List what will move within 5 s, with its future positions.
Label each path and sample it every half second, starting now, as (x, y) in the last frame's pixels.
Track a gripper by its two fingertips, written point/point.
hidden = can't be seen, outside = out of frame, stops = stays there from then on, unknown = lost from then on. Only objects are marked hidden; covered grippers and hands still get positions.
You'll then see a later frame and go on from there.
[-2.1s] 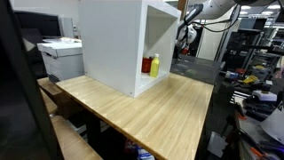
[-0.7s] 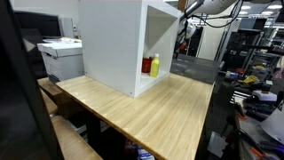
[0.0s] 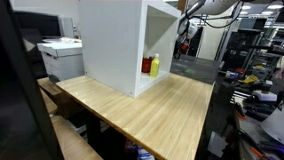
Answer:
gripper: (172, 63)/(163, 59) (177, 64)/(168, 60) (180, 68)/(170, 64) (180, 70)/(170, 67) (178, 70)/(168, 67) (177, 70)/(168, 67) (177, 70)/(167, 67) stops

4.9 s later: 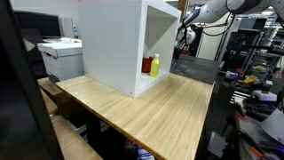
gripper: (175, 70)/(166, 66) (175, 70)/(166, 66) (175, 70)/(166, 67) (175, 71)/(166, 68) (175, 70)/(165, 68) (174, 70)/(164, 68) (173, 70)/(163, 67) (172, 68)/(163, 65) (171, 65)/(161, 62) stops

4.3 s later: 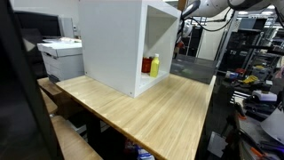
gripper: (169, 63)/(160, 60) (170, 64)/(160, 60) (170, 65)/(161, 61) (170, 65)/(161, 62) (171, 67)/(162, 63) (172, 68)/(163, 65) (171, 67)/(162, 64) (171, 68)/(162, 65) (168, 68)/(160, 64) stops

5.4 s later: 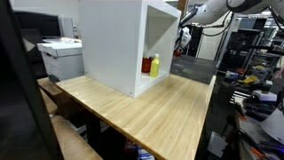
gripper: (166, 68)/(158, 63) (166, 68)/(158, 63) (166, 68)/(158, 63) (164, 68)/(157, 63) (162, 67)/(158, 65) (159, 65)/(159, 65) (159, 60)/(158, 59) (167, 61)/(162, 58) (176, 60)/(168, 56) (184, 65)/(175, 62) (187, 68)/(177, 67)

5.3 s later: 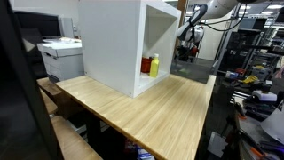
small red object: hidden hidden hidden hidden hidden hidden hidden hidden (186, 52) (188, 44) (193, 36)
gripper: (186, 69)/(176, 67) (185, 69)/(175, 67) (186, 68)/(176, 66) (187, 68)/(177, 67) (186, 70)/(176, 68) (184, 71)/(177, 69) (184, 70)/(179, 69) (186, 60)/(180, 60) (189, 53)/(183, 52) (192, 44)/(185, 44) (196, 37)/(190, 37)

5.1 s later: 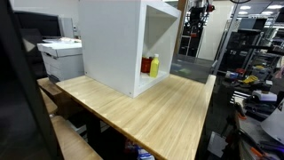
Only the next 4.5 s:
small red object: (193, 35) (195, 27) (196, 17) (195, 4) hidden hidden hidden hidden hidden hidden
gripper: (196, 36)/(190, 36) (198, 28)/(191, 29) (199, 19)/(193, 19) (198, 5)/(191, 4) outside outside outside outside outside outside

